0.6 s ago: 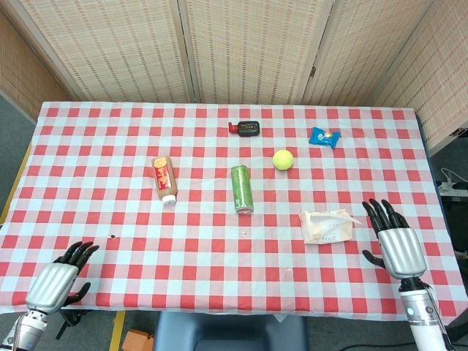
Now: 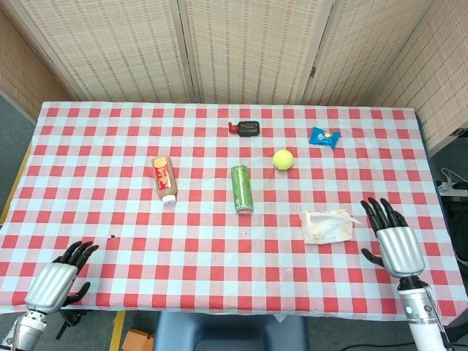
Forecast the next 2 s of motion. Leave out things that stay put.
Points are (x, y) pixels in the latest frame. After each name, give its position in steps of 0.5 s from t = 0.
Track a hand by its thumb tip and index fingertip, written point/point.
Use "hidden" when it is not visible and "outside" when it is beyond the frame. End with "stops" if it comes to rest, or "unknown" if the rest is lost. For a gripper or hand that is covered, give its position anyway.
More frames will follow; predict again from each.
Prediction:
right robot hand: (363, 250)/(362, 201) (354, 237)/(352, 200) (349, 230)/(347, 202) (347, 220)/(347, 207) (345, 217)/(344, 212)

